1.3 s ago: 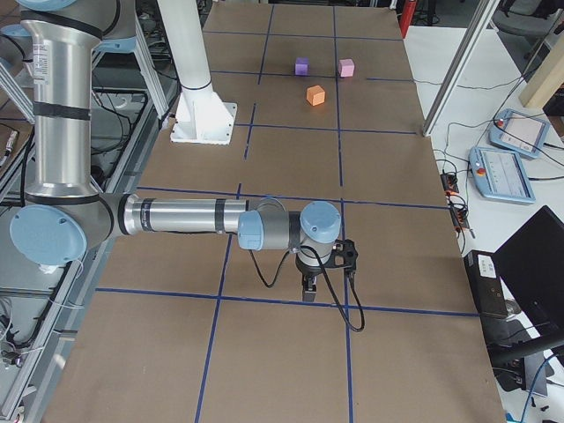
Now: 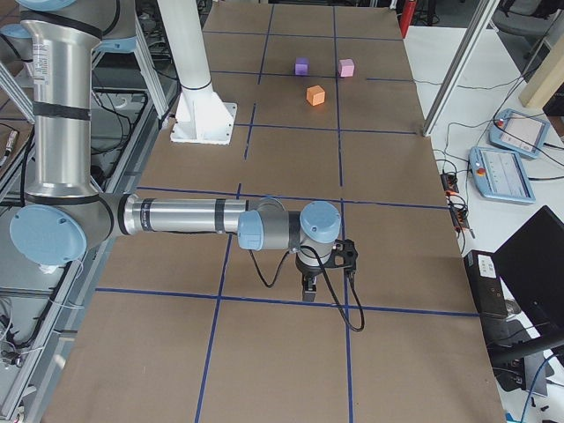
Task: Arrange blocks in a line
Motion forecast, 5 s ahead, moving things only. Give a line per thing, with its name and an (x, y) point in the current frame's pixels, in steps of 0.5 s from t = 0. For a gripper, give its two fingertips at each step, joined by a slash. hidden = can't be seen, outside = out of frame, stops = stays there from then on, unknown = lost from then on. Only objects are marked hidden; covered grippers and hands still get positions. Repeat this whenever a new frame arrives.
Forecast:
orange cube: (316, 95) (316, 95) (316, 95) (316, 95) (316, 95) (316, 95) (316, 95) (316, 95) (315, 91) (317, 80) (325, 62)
robot's left gripper: (329, 0)/(326, 7) (325, 28)/(325, 35) (320, 51)/(323, 60) (311, 71)/(316, 81) (305, 83)/(310, 93) (307, 87)/(312, 97) (309, 88)/(314, 99) (310, 90)/(315, 100) (311, 93)/(314, 99) (315, 76)/(317, 82) (327, 55)/(327, 61)

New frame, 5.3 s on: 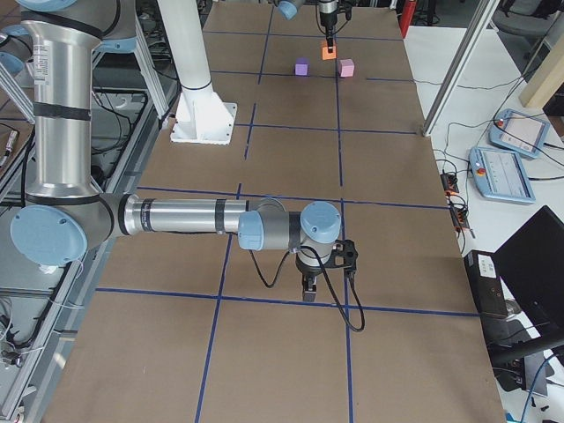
orange cube: (329, 52) (328, 56) (328, 60) (328, 62) (327, 64) (325, 64) stops
robot's left gripper: (325, 48)/(325, 53) (322, 52)/(322, 56) (325, 57)/(326, 62) (325, 61)/(325, 66) (323, 63)/(322, 68) (321, 63)/(320, 68) (319, 63)/(319, 68) (319, 62)/(318, 70) (319, 59)/(318, 68) (328, 36)/(326, 45) (341, 4)/(337, 14)

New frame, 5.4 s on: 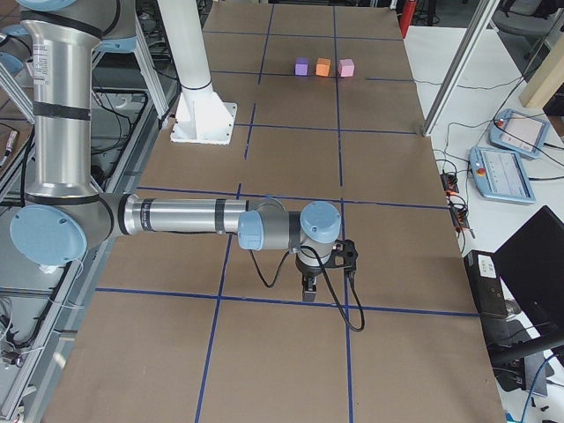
robot's left gripper: outside outside stops

